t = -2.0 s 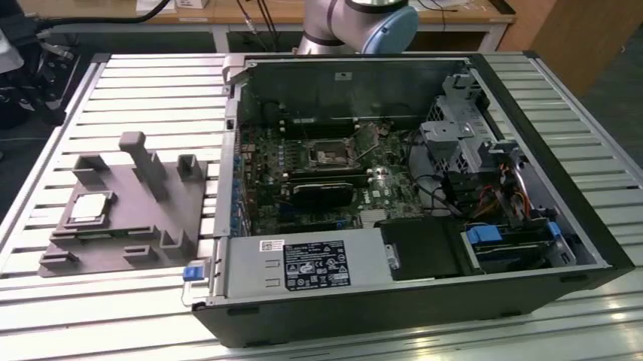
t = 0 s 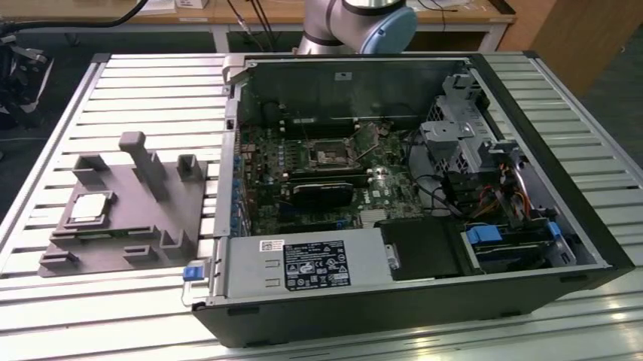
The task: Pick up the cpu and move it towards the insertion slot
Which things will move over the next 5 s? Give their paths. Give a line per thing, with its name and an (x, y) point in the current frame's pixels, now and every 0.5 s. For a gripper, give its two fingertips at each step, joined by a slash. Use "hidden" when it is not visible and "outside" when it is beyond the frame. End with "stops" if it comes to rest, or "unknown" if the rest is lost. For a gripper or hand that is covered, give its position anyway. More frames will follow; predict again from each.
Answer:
gripper: (36, 126)/(36, 126) (37, 127)/(36, 127) (46, 129)/(31, 129) (56, 129)/(21, 131) (63, 130)/(16, 132) (65, 132)/(18, 134) (66, 134)/(20, 136) (67, 135)/(22, 138) (69, 137)/(23, 139) stops

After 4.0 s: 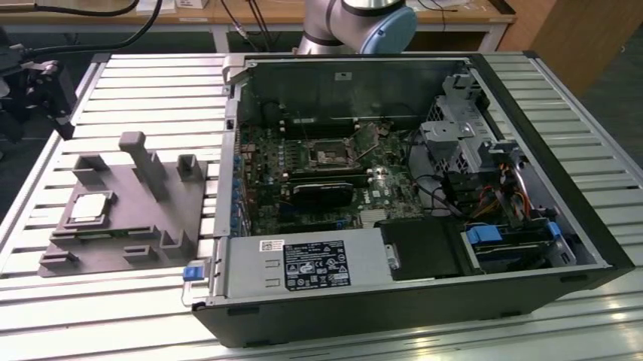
gripper: (69, 137)/(23, 139) (70, 139)/(24, 141) (71, 141)/(26, 143) (72, 143)/(27, 145) (73, 144)/(29, 147) (75, 147)/(30, 149) (76, 149)/(32, 151) (78, 152)/(34, 155) (79, 155)/(36, 158) stops

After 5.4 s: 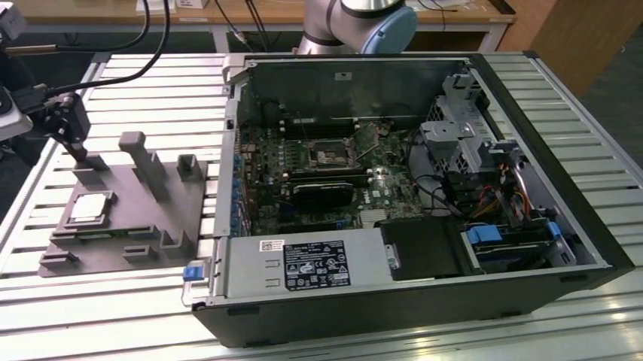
gripper: (82, 160)/(39, 162) (82, 161)/(40, 164) (83, 163)/(41, 165) (84, 167)/(42, 169) (86, 171)/(44, 174) (88, 174)/(46, 177) (90, 177)/(49, 180) (92, 179)/(51, 182) (93, 182)/(53, 184) (95, 184)/(55, 187) (96, 186)/(56, 188)

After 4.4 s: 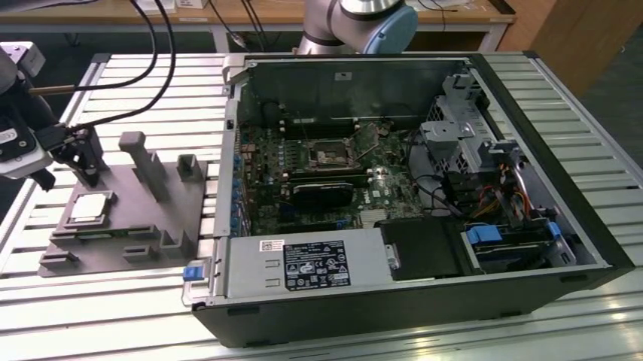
gripper: (95, 184)/(54, 186) (96, 185)/(56, 188) (97, 187)/(57, 189) (97, 188)/(57, 191) (97, 190)/(58, 193) (98, 191)/(59, 194) (99, 193)/(60, 196) (103, 194)/(59, 198) (104, 196)/(61, 199) stops

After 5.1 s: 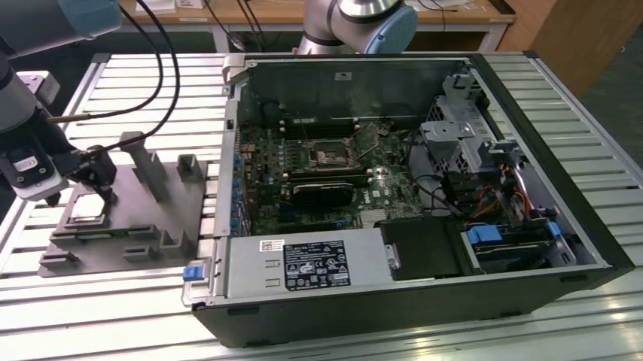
gripper: (108, 198)/(61, 202) (108, 199)/(61, 203) (107, 200)/(60, 204) (107, 202)/(60, 205) (108, 204)/(62, 207) (110, 205)/(64, 208) (111, 205)/(65, 208) (111, 206)/(66, 209) (112, 207)/(67, 210) (110, 208)/(71, 211) (109, 209)/(74, 211)

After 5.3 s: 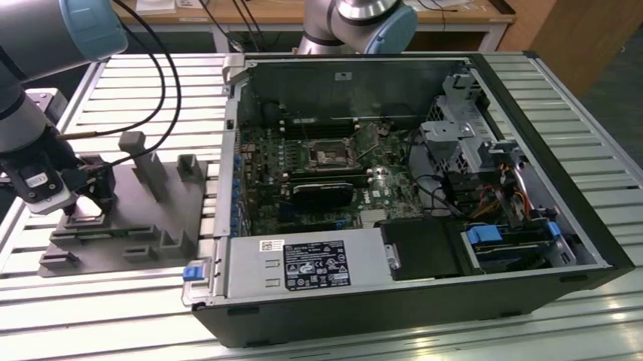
silver square CPU: (88, 207) (88, 207) (88, 206) (87, 205) (85, 203) (84, 201) (82, 199) (81, 198) (79, 197) stops
gripper: (108, 209)/(74, 211) (107, 209)/(77, 211) (107, 209)/(78, 211) (106, 208)/(77, 210) (105, 206)/(75, 208) (103, 205)/(73, 207) (102, 203)/(71, 205) (101, 202)/(70, 204) (99, 200)/(69, 202) stops

